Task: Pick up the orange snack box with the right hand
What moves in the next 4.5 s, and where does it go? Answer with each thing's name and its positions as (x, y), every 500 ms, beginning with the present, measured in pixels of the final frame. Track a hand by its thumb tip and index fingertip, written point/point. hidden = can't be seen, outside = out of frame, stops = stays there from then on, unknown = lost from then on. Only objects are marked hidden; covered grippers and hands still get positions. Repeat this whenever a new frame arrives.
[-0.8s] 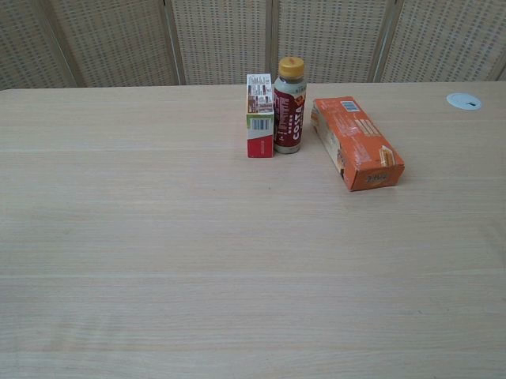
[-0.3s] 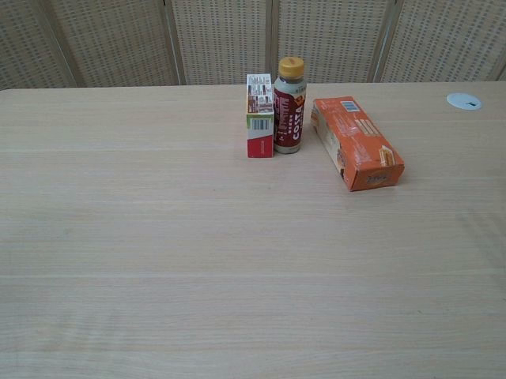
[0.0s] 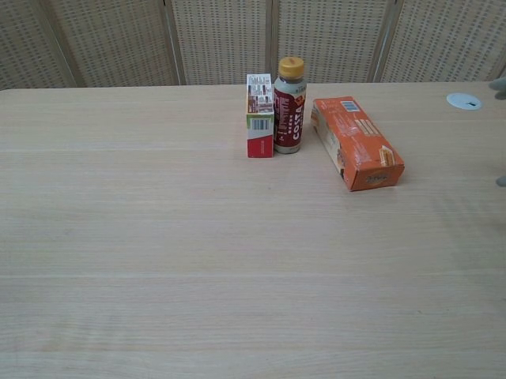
orange snack box: (357, 143) (357, 143) (357, 143) (357, 143) (357, 137) (360, 135) (361, 134) (361, 130) (364, 92) (363, 17)
right robot hand: (498, 182)/(490, 85) (412, 175)/(420, 97) (359, 169)/(377, 102) (346, 172)/(367, 108) (374, 159)/(397, 95) (389, 162)/(407, 103) (393, 168)/(406, 111) (396, 165)/(406, 118) (397, 131)/(412, 84) (400, 59)/(419, 8)

